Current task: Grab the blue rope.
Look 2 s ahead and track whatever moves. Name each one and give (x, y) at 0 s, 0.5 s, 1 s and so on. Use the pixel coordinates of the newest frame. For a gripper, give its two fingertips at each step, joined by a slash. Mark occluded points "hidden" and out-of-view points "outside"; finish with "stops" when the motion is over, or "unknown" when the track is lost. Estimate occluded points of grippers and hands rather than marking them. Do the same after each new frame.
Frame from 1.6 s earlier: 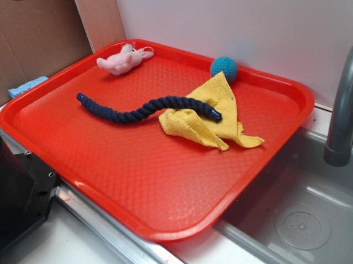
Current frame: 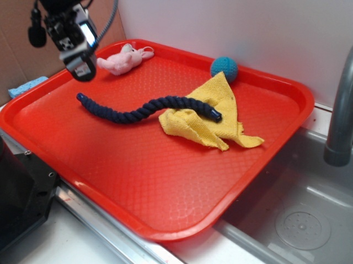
dark blue rope: (147, 109) (147, 109) (147, 110) (135, 95) (122, 80)
yellow cloth: (208, 117) (208, 117) (208, 117) (202, 115) (197, 112)
robot's right gripper: (92, 44)/(94, 68) (119, 84)/(117, 106) (126, 110)/(123, 130) (127, 116)/(127, 126) (112, 100)/(113, 109)

